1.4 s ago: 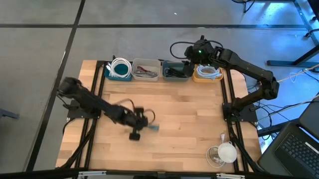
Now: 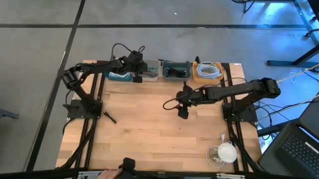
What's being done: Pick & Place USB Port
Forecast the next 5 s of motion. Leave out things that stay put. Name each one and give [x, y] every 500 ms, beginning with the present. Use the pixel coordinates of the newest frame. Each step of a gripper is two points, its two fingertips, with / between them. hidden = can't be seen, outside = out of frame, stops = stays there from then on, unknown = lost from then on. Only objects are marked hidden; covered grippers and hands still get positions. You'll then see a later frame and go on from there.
robot's left gripper: [145, 68]/[145, 69] [145, 72]/[145, 74] [142, 72]/[143, 78] [120, 104]/[120, 110] [114, 114]/[113, 119] [113, 116]/[111, 122] [109, 119]/[108, 124] [111, 121]/[111, 121] [115, 122]/[115, 123] [116, 116]/[116, 121] [131, 116]/[131, 116]

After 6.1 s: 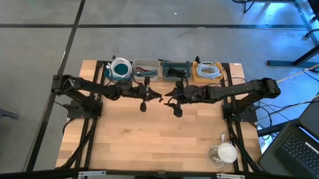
short black USB cable: [161, 98] [165, 89] [168, 79] [170, 72] hidden hidden hidden hidden [176, 71] stops
robot's left gripper: [161, 96]/[161, 96] [168, 97]/[168, 97] [165, 98]/[165, 101] [162, 86]/[163, 94] [162, 88]/[163, 97] [162, 89]/[163, 97] [162, 89]/[163, 97] [162, 89]/[163, 97] [162, 84]/[164, 92] stops
robot's right gripper: [164, 104]/[165, 96] [163, 99]/[164, 94] [171, 86]/[172, 85] [182, 62]/[183, 61] [180, 68]/[180, 67] [177, 72]/[178, 71] [176, 72]/[178, 69] [171, 69]/[174, 62] [165, 87]/[168, 79] [175, 96]/[178, 88] [191, 92]/[194, 84]

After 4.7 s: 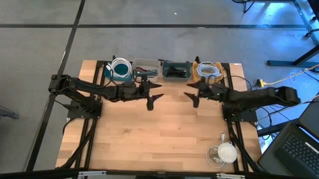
robot's left gripper: [162, 86]/[164, 94] [162, 86]/[164, 94] [162, 86]/[164, 94] [162, 86]/[164, 94] [162, 86]/[164, 94] [141, 89]/[142, 97] [128, 94]/[128, 102] [126, 94]/[127, 102] [126, 98]/[126, 106] stops
robot's right gripper: [183, 94]/[185, 86] [194, 92]/[197, 84] [198, 96]/[200, 87] [200, 93]/[203, 84] stops

